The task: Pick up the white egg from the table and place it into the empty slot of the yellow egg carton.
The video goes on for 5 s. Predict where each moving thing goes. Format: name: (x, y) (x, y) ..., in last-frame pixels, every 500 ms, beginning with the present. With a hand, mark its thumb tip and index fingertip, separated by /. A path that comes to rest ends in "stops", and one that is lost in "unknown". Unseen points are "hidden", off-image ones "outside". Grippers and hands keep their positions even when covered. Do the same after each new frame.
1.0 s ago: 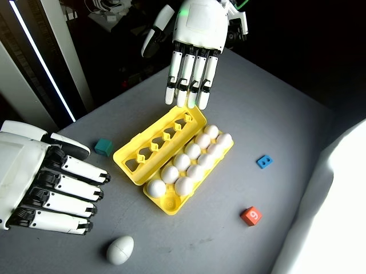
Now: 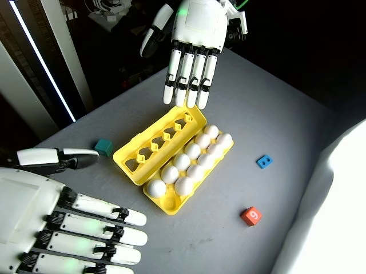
white egg: hidden hidden hidden (120, 250) (120, 250) (120, 250) (124, 245) (149, 221) (168, 203) hidden hidden
left robot hand: (98, 156)/(145, 220) (102, 181)/(144, 236) (106, 207)/(142, 253) (109, 232)/(139, 269) (114, 228)/(136, 258) (115, 236)/(133, 257) (118, 234)/(137, 253) (141, 211)/(162, 229) (163, 188)/(184, 207) (168, 182)/(189, 201) (168, 180)/(189, 201)

